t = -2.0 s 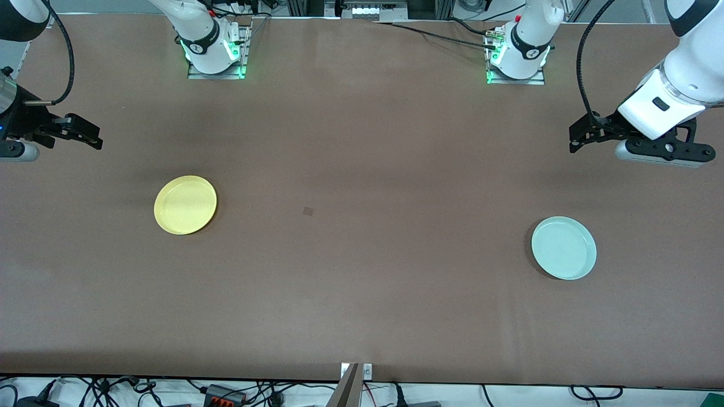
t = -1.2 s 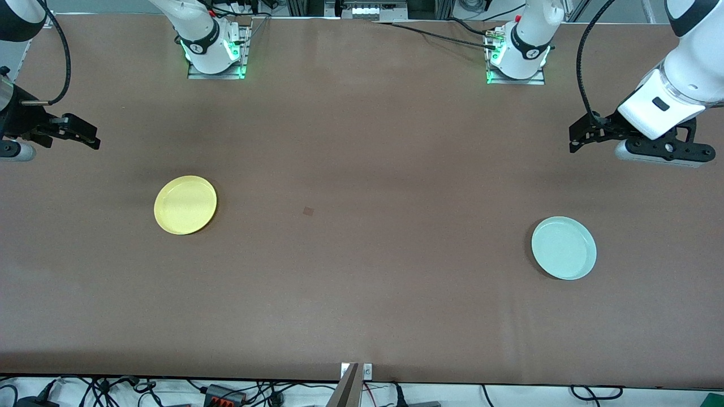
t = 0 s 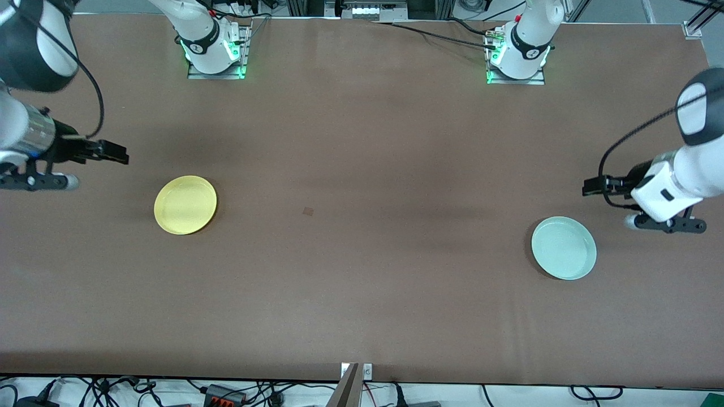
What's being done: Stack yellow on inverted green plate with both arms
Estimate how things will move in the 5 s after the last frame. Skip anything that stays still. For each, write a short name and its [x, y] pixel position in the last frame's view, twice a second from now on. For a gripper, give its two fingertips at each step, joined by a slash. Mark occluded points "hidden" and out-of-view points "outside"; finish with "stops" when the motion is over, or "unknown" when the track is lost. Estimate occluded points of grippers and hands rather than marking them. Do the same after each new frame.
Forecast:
yellow plate: [185, 205] [185, 205] [185, 205] [185, 205] [186, 204] [188, 202] [189, 200] [193, 201] [210, 203] stops
pale green plate: [563, 248] [563, 248] [563, 248] [563, 248] [561, 244] [556, 237] [543, 230] [503, 220] [467, 210] [441, 208] [427, 205]
robot's left gripper: [585, 193]/[623, 196] [597, 230]/[630, 240] [590, 244]/[617, 254] [588, 250]/[607, 258] [586, 253]/[590, 255] [584, 259]/[584, 259] [580, 243]/[581, 244] [533, 225]/[534, 225] [486, 205]/[487, 205] [448, 197]/[449, 197] [436, 191]/[437, 190]
robot's right gripper: [86, 160]/[125, 161] [113, 180]/[146, 182] [137, 190]/[165, 194] [147, 194]/[173, 199] [152, 194]/[169, 197] [160, 194]/[163, 194] [155, 192]/[156, 192] [161, 197]/[162, 197] [180, 199]/[181, 199] stops

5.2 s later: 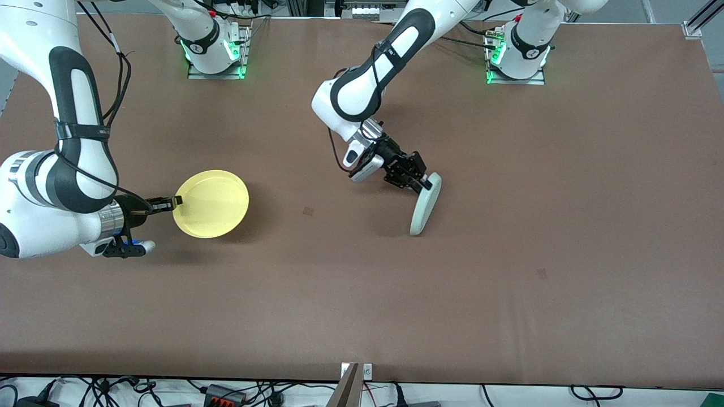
yellow plate: [210, 203] [223, 203] [235, 202] [286, 203] [355, 203] [393, 197] [399, 198] [401, 201] stops
pale green plate: [425, 205] [415, 207] [404, 209] stops
robot's left gripper: [422, 193]/[429, 189] [360, 196]/[389, 192] [361, 208]/[393, 202] [416, 217]/[451, 217] [473, 223]/[513, 230] [521, 209]/[561, 218] [540, 175]/[581, 182] [564, 150]/[609, 155] [558, 150]/[602, 159] [567, 157]/[611, 165] [575, 160]/[618, 166]
robot's right gripper: [178, 200]/[179, 200] [176, 200]/[177, 199] [183, 199]/[184, 199] [255, 193]/[256, 193] [328, 191]/[329, 191] [366, 183]/[367, 183] [371, 185]/[372, 185] [374, 188]/[376, 188] [349, 197]/[370, 202] [252, 211]/[286, 217] [131, 218]/[168, 225]

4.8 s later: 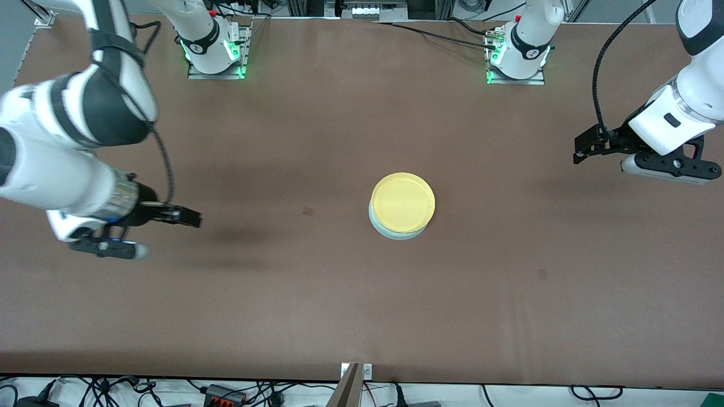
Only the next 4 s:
robot's left gripper: [575, 160]/[619, 167] [576, 144]/[620, 150] [578, 141]/[623, 148] [577, 144]/[621, 153] [577, 144]/[622, 152] stops
robot's right gripper: [162, 217]/[199, 223] [78, 213]/[115, 221] [14, 187]/[58, 193] [31, 169]/[74, 174] [41, 154]/[83, 157] [42, 150]/[84, 153] stops

